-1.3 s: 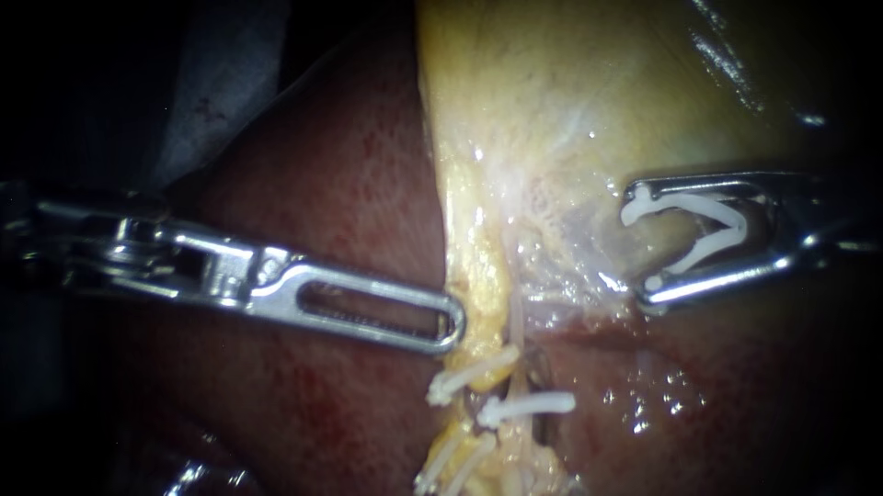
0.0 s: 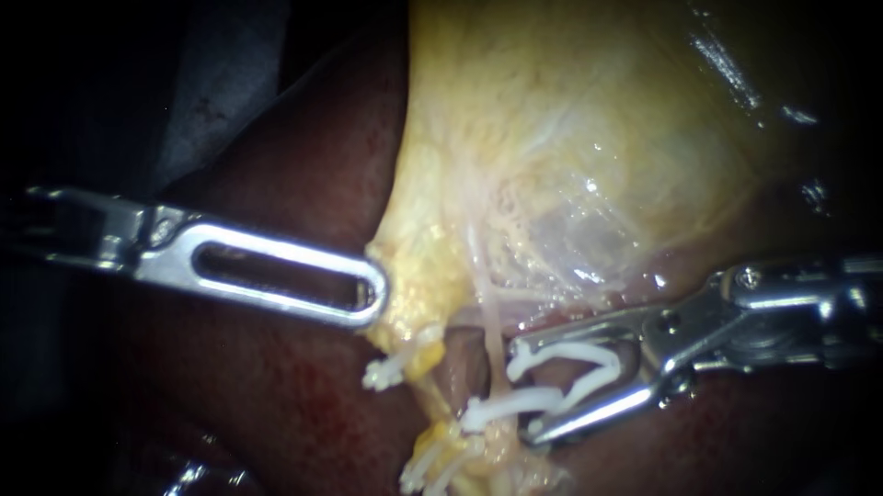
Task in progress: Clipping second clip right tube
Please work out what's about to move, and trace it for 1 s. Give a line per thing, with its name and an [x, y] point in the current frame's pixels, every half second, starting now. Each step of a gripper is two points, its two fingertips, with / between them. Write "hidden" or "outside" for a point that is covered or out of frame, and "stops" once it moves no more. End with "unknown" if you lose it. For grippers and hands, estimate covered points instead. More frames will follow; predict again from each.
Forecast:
white surgical clip: [567, 386] [555, 359] [520, 355]
right gripper: [510, 346]/[526, 440] [502, 326]/[516, 411] [469, 325]/[477, 406]

